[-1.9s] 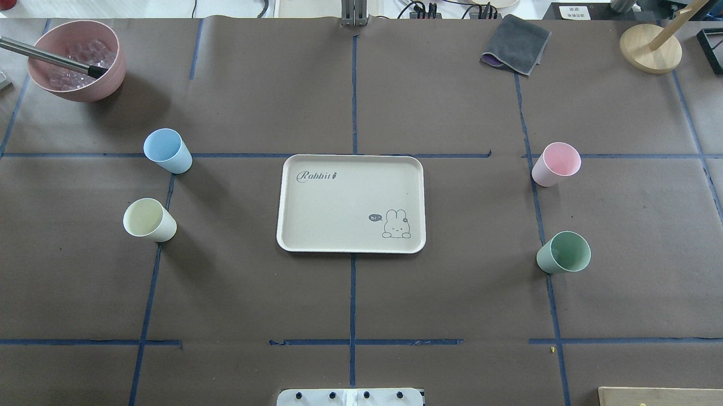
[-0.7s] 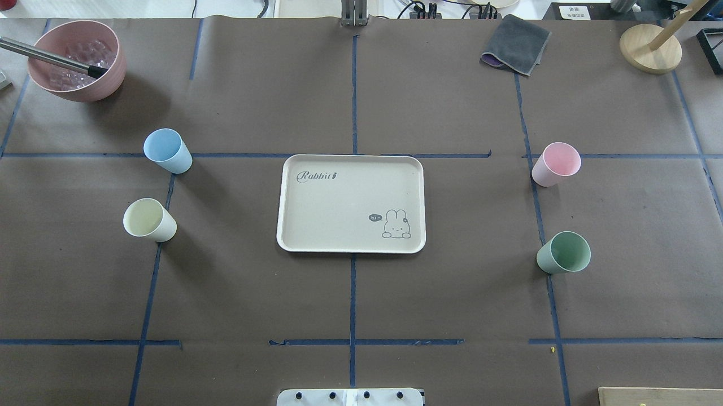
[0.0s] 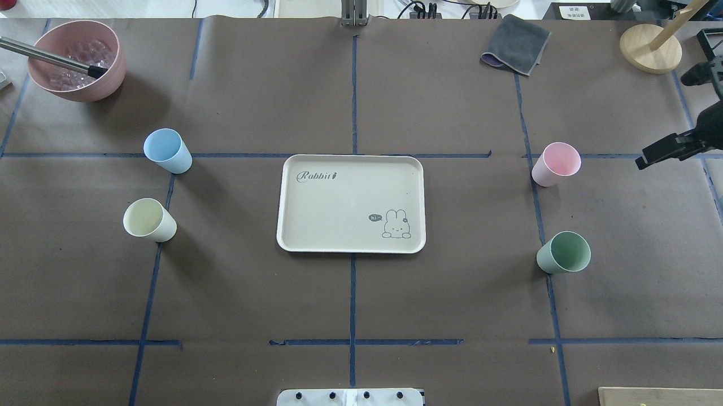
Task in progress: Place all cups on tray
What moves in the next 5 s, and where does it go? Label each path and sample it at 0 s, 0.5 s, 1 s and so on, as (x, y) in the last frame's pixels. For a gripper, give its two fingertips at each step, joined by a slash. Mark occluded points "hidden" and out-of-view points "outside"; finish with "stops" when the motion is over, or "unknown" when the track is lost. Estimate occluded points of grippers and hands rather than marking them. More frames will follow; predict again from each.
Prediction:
pink cup: (556, 164) (556, 164) (551, 162) (544, 160) (533, 157) (478, 154) (418, 161) (402, 171) stops
robot's right gripper: (640, 165)/(678, 157) (575, 155)/(614, 148) (558, 164)/(597, 156) (554, 170)/(580, 164) (545, 157)/(547, 157) (486, 158)/(487, 158) (431, 166)/(432, 167) (418, 176)/(420, 177) (412, 168)/(432, 172) (443, 141)/(484, 148) (542, 131)/(581, 130)

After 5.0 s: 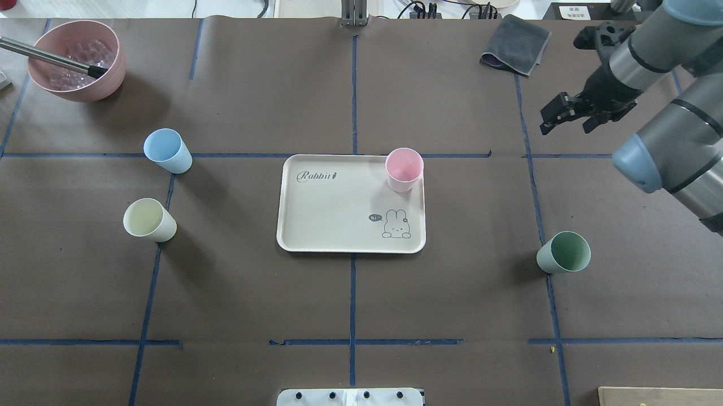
pale yellow cup: (149, 220) (149, 220) (149, 220) (149, 220) (153, 218) (190, 200) (252, 204) (289, 215) (294, 220) stops
robot's left gripper: outside (22, 160)/(65, 159) (86, 204)/(131, 201) (104, 225)/(148, 221) (122, 229)/(144, 227) (163, 212)/(164, 212) (242, 211)/(243, 210) (278, 222)/(280, 222) (270, 232)/(293, 223) (205, 226)/(251, 213) (166, 223)/(215, 215)
robot's right gripper: (545, 132)/(584, 130) (648, 159)/(683, 145) (680, 173)/(714, 158) (681, 174)/(715, 159) (681, 174)/(716, 159) (682, 175)/(716, 160) (682, 175)/(716, 160) (682, 175)/(716, 160) (681, 175)/(716, 161) (673, 166)/(711, 156) (628, 181)/(671, 179)

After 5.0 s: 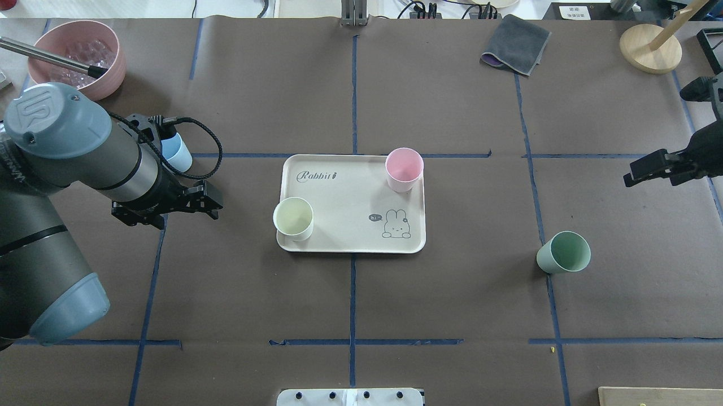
green cup: (564, 253) (564, 253) (564, 253) (564, 253) (550, 249) (536, 245) (480, 235) (407, 223) (396, 221) (402, 223) (402, 223)
robot's right gripper: (627, 182)/(670, 181) (580, 218)/(622, 219) (572, 245)/(615, 244) (573, 257)/(613, 255) (566, 259)/(590, 258) (558, 251)/(559, 251) (494, 237)/(495, 238) (423, 232)/(424, 233) (410, 228)/(414, 230) (406, 219)/(428, 228) (431, 196)/(475, 207)

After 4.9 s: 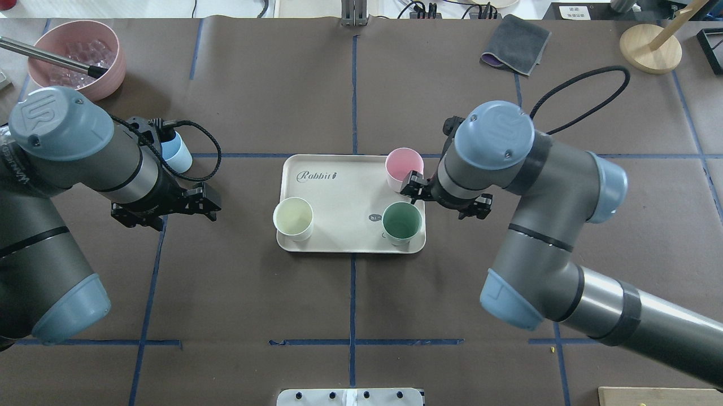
blue cup: (168, 151) (168, 151) (168, 151) (168, 151) (168, 151) (168, 151) (168, 151) (168, 151) (168, 151) (168, 151) (183, 146)
robot's left gripper: (163, 225)/(212, 216) (149, 219)/(198, 212) (88, 183)/(138, 183) (50, 154)/(99, 156) (86, 150)/(131, 148) (119, 157)/(160, 148) (130, 155)/(163, 147) (135, 156)/(164, 149) (150, 158)/(164, 155) (153, 161)/(166, 158) (166, 155)/(168, 155)
robot's right gripper: (416, 201)/(458, 214) (507, 180)/(553, 184) (638, 173)/(682, 165) outside outside stops

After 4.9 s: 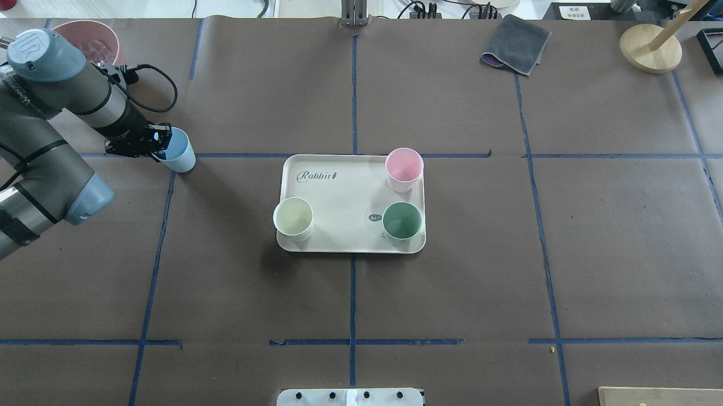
blue cup: (173, 149) (214, 139) (247, 150) (278, 164) (306, 176) stops
robot's left gripper: (160, 159)/(166, 157) (198, 148)/(200, 147) (268, 168)/(270, 167) (294, 184)/(296, 183) (282, 190)/(302, 180) (202, 173)/(246, 162) (72, 149)/(118, 152) outside outside outside outside

